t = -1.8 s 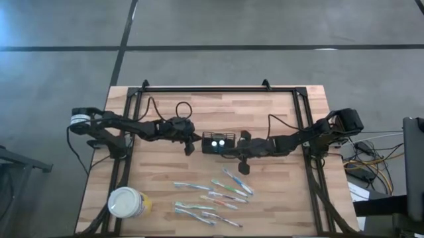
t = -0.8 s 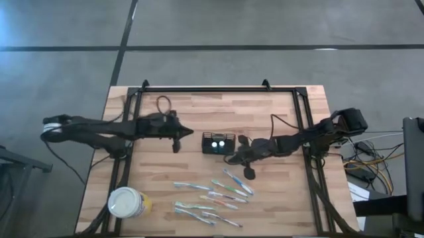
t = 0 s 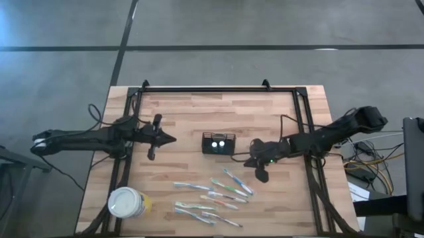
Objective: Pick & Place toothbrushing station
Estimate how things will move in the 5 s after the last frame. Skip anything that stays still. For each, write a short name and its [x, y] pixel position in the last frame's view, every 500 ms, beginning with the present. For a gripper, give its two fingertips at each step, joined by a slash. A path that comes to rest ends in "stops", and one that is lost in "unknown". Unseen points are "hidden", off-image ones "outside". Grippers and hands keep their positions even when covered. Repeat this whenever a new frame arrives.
blue and white toothbrush: [238, 182] [238, 182] [238, 182] [238, 182] [239, 181] [240, 178] [240, 170] [253, 159] [266, 148] [275, 138] [269, 133]
robot's right gripper: [243, 166]/[243, 166] [237, 177]/[237, 174] [231, 183]/[233, 174] [232, 179]/[235, 170] [234, 179]/[237, 171] [234, 176]/[235, 173] [228, 171]/[228, 171] [233, 162]/[233, 162] [268, 144]/[268, 144] [276, 137]/[276, 137] [270, 130]/[270, 130]

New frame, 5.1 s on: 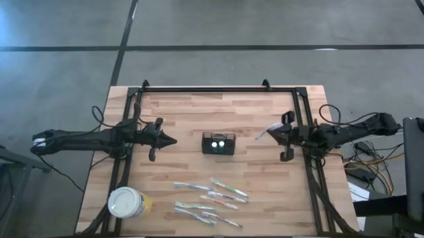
blue and white toothbrush: [268, 132] [243, 129] [231, 131] [228, 134] stops
robot's left gripper: [177, 140]/[177, 141] [177, 140]/[177, 140] [177, 140]/[177, 140] [177, 140]/[177, 140] [177, 140]/[177, 140] [177, 140]/[177, 141] [177, 140]/[177, 141] [177, 140]/[177, 140] [177, 140]/[177, 140] [181, 147]/[181, 147] [184, 171]/[183, 180]
robot's right gripper: [266, 130]/[266, 130] [243, 126]/[243, 126] [231, 128]/[231, 128] [228, 129]/[228, 129] [226, 133]/[226, 133] [226, 136]/[227, 132] [238, 132]/[240, 124] [265, 131]/[265, 131] [271, 130]/[271, 130] [267, 133]/[267, 133] [267, 133]/[267, 133]

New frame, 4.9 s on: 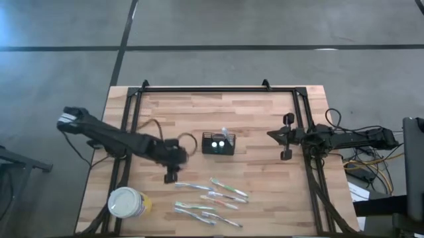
light blue toothbrush: [193, 186] [193, 186] [193, 186] [193, 172] [193, 149] [193, 126] [195, 120] [197, 124] [199, 128] [201, 130] [202, 131]
robot's left gripper: [184, 164]/[184, 171] [185, 179]/[183, 189] [184, 179]/[183, 189] [183, 181]/[183, 182] [179, 151]/[179, 152] [180, 111]/[179, 112] [184, 111]/[184, 111] [191, 116]/[190, 116] [197, 117]/[196, 118] [199, 121]/[198, 121] [203, 120]/[196, 121]

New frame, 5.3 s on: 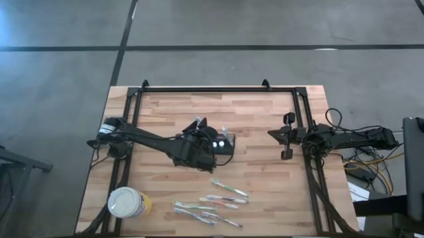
robot's left gripper: [206, 117]/[198, 120] [205, 123]/[198, 127] [193, 125]/[191, 135] [183, 141]/[183, 145] [175, 146]/[175, 146] stops
robot's right gripper: [268, 132]/[268, 132] [268, 132]/[268, 132] [268, 132]/[268, 132] [268, 132]/[268, 132] [268, 132]/[268, 132] [268, 132]/[268, 132] [252, 145]/[252, 145] [230, 170]/[230, 170] [225, 187]/[225, 181] [225, 191]/[226, 183] [228, 188]/[229, 183]

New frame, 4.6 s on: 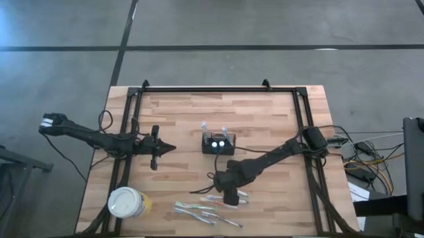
green and white toothbrush: [229, 188] [230, 184] [226, 176] [249, 161] [264, 148] [269, 140] [261, 136] [249, 136] [234, 137] [227, 137] [224, 139]
robot's right gripper: [226, 190]/[227, 183] [228, 187]/[229, 183] [225, 178]/[225, 178] [238, 161]/[238, 161] [265, 145]/[265, 144] [273, 143]/[273, 142] [270, 135]/[270, 135] [250, 137]/[250, 136] [233, 138]/[233, 138] [229, 137]/[229, 137] [226, 140]/[226, 140]

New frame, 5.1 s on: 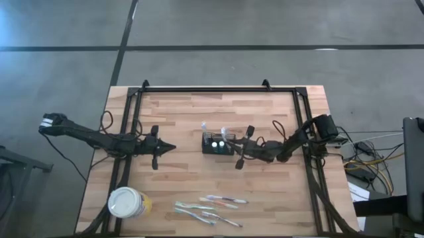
robot's left gripper: [176, 146]/[176, 147] [176, 146]/[176, 147] [176, 146]/[176, 147] [176, 146]/[176, 147] [176, 147]/[176, 147] [176, 147]/[176, 147] [176, 147]/[176, 147] [176, 147]/[176, 147] [176, 147]/[176, 147] [176, 149]/[176, 150] [181, 168]/[181, 168]
robot's right gripper: [225, 141]/[225, 140] [225, 142]/[225, 142] [224, 144]/[225, 141] [223, 144]/[225, 138] [213, 144]/[216, 138] [219, 143]/[219, 142] [223, 143]/[224, 141] [221, 145]/[224, 136] [248, 132]/[251, 122] [266, 136]/[266, 136] [264, 135]/[264, 135]

